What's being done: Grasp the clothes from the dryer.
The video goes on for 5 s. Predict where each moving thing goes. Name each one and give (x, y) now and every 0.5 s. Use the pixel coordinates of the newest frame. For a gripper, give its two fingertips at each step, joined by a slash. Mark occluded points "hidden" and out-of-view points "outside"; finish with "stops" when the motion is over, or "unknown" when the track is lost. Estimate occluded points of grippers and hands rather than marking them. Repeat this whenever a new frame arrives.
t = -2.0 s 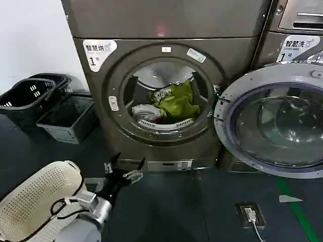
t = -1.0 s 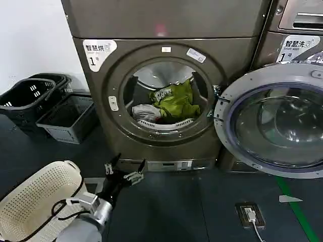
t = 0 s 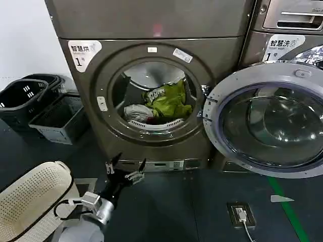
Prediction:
white garment with red print: (139, 114) (135, 114) (130, 114) (124, 115) (123, 115) (121, 115) (120, 116) (119, 118) (118, 121) (118, 126) (117, 129)
black two-finger gripper: (122, 153)/(146, 158) (122, 153)/(146, 159) (122, 154)/(146, 159) (121, 153)/(146, 159) (120, 153)/(145, 158) (119, 152)/(144, 157) (118, 152)/(143, 157) (117, 151)/(141, 156) (115, 150)/(140, 155) (113, 149)/(138, 154) (108, 151)/(133, 154)

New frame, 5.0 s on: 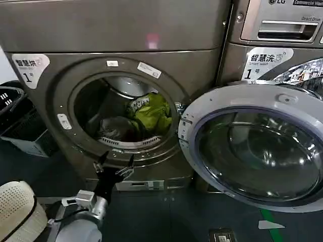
white garment with red print: (117, 129) (115, 134) (114, 139) (113, 145) (111, 151) (110, 156) stops
black two-finger gripper: (108, 151)/(133, 154) (105, 154)/(131, 157) (105, 155)/(130, 159) (104, 156)/(130, 160) (105, 156)/(131, 160) (105, 154)/(130, 159) (101, 143)/(127, 151) (108, 129)/(126, 144) (119, 124)/(126, 142) (118, 132)/(122, 149) (115, 139)/(117, 154)

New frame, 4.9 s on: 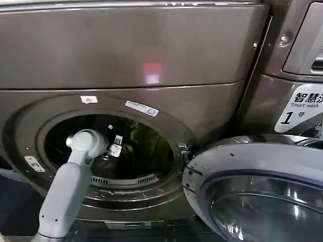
white garment with red print: (110, 158) (110, 158) (110, 158) (108, 159) (108, 159) (109, 159) (110, 159) (112, 157) (121, 154) (131, 145) (131, 144)
black two-finger gripper: (116, 139)/(118, 154) (112, 142)/(113, 157) (114, 146)/(111, 161) (111, 150)/(108, 163) (107, 151)/(106, 161) (107, 152)/(106, 159) (107, 153)/(107, 158) (109, 152)/(109, 155) (119, 146)/(120, 149) (129, 131)/(131, 133) (124, 130)/(126, 131)

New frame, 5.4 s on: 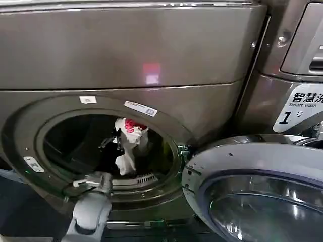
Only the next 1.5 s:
white garment with red print: (131, 143) (128, 146) (126, 149) (126, 149)
black two-finger gripper: (120, 129)/(123, 131) (117, 134)/(120, 136) (114, 139)/(117, 140) (113, 139)/(116, 140)

